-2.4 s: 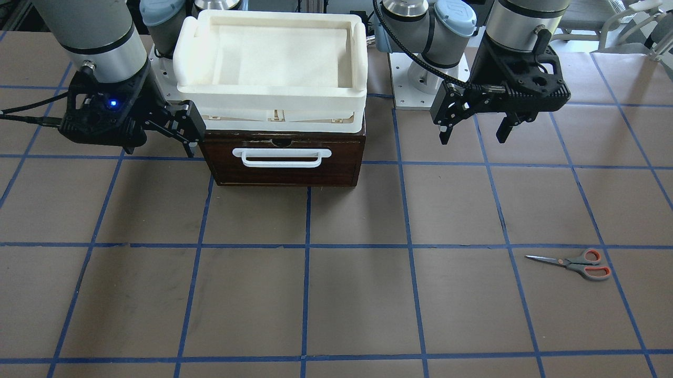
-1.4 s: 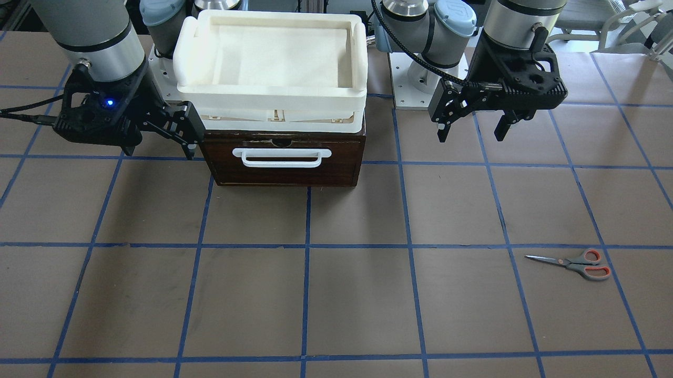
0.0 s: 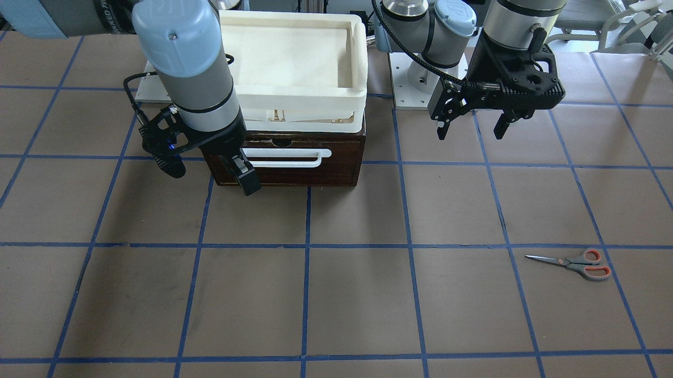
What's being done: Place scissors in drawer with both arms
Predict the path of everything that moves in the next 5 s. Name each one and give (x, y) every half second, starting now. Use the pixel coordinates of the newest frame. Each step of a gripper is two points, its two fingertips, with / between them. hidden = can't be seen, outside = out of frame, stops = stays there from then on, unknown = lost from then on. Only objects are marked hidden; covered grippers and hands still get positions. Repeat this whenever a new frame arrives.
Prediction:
robot's left gripper: (493, 138)/(441, 139) (498, 140)/(445, 137) (534, 151)/(483, 137) (568, 172)/(528, 145) (566, 225)/(541, 190) (561, 265)/(550, 229) (569, 271)/(563, 236) (575, 273)/(567, 239) (573, 278)/(565, 244) (572, 279)/(564, 246) (570, 274)/(565, 254)
robot's right gripper: (248, 190)/(224, 154) (277, 198)/(261, 160) (284, 205)/(273, 166) (288, 209)/(279, 169) (287, 205)/(279, 166) (285, 204)/(279, 164) stops

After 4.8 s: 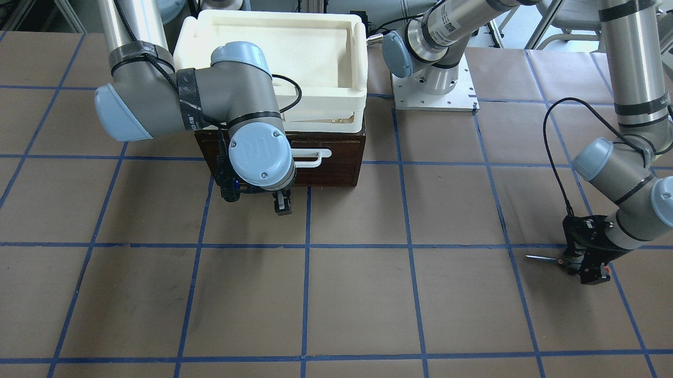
orange-handled scissors: (574, 264) (576, 264) (577, 262) (576, 245) (575, 228) (550, 210) (508, 192) (466, 173) (446, 165) stops
wooden drawer with white handle: (283, 153) (283, 153) (283, 153) (282, 155) (282, 157) (282, 158) (281, 160) (281, 161) (281, 163) (280, 166) (280, 169)
robot's left gripper: (571, 277)/(565, 251) (569, 272)/(566, 258) (572, 272)/(569, 259) (579, 269)/(575, 255) (580, 245)/(575, 230) (555, 215)/(549, 197) (490, 191)/(484, 173) (443, 180)/(439, 162) stops
robot's right gripper: (285, 199)/(280, 160) (285, 201)/(280, 162) (285, 202)/(280, 164) (286, 205)/(281, 167) (289, 213)/(282, 174) (289, 216)/(281, 177) (290, 220)/(280, 182) (291, 231)/(281, 192) (291, 235)/(281, 196) (292, 244)/(281, 205) (290, 250)/(278, 210)

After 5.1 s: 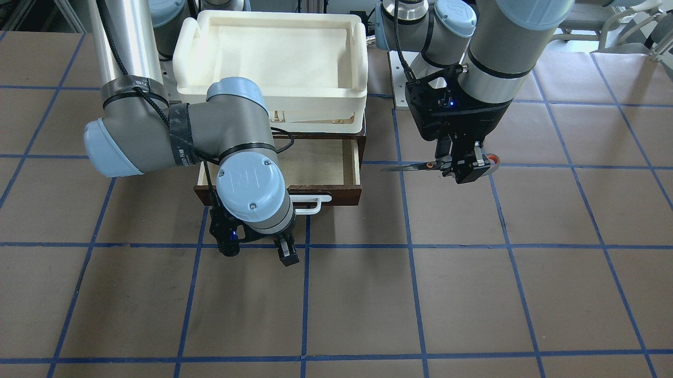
wooden drawer with white handle: (280, 170) (279, 173) (278, 176) (277, 179) (276, 183) (276, 185) stops
robot's right gripper: (290, 251)/(278, 211) (290, 253)/(277, 214) (290, 260)/(276, 221) (291, 268)/(276, 228) (285, 272)/(270, 233) (283, 275)/(268, 235) (284, 277)/(268, 238) (287, 278)/(270, 239) (288, 280)/(270, 241) (288, 279)/(270, 241) (290, 268)/(262, 234)

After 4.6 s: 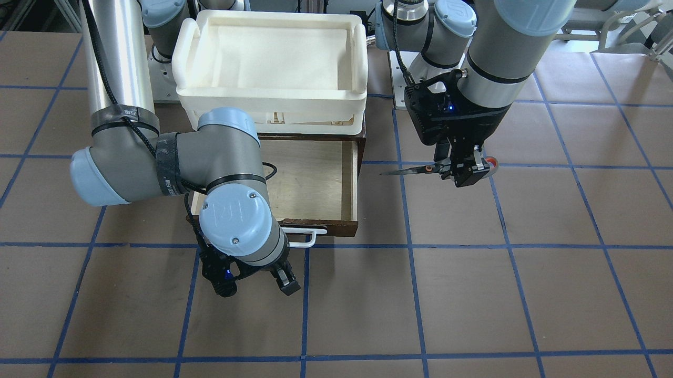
orange-handled scissors: (447, 168) (445, 170) (440, 171) (401, 163) (360, 168) (319, 174) (295, 176) (291, 174) (289, 173) (288, 174) (288, 178)
robot's left gripper: (445, 180)/(437, 163) (445, 180)/(437, 163) (440, 182)/(433, 166) (400, 175)/(396, 158) (355, 174)/(353, 157) (312, 188)/(310, 171) (292, 188)/(291, 172) (288, 184)/(289, 169) (285, 184)/(286, 168) (286, 181)/(287, 165) (285, 179)/(285, 163)
robot's right gripper: (288, 279)/(269, 241) (290, 265)/(260, 233) (247, 248)/(202, 231) (176, 214)/(119, 208) (160, 189)/(98, 189) (137, 182)/(73, 184) (143, 170)/(80, 170) (148, 158)/(85, 158) (162, 155)/(100, 155) (160, 143)/(97, 140) (162, 138)/(98, 136)

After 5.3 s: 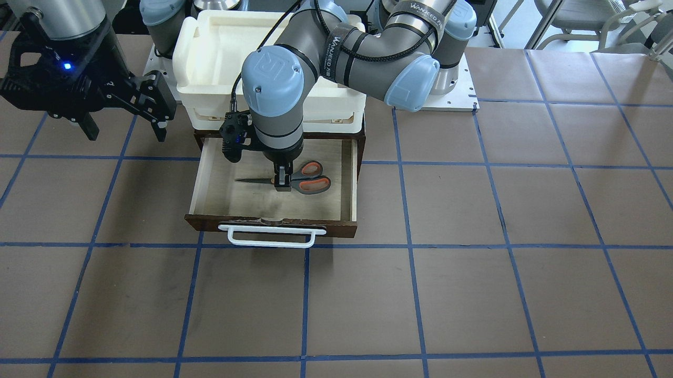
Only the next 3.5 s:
robot's left gripper: (285, 181)/(286, 161) (285, 186)/(286, 149) (315, 195)/(307, 156) (390, 200)/(358, 166) (454, 186)/(400, 170) (481, 145)/(424, 139) (496, 132)/(440, 129) (494, 132)/(439, 127)
robot's right gripper: (162, 139)/(99, 137) (163, 140)/(100, 139) (182, 136)/(121, 137) (185, 131)/(125, 132) stops

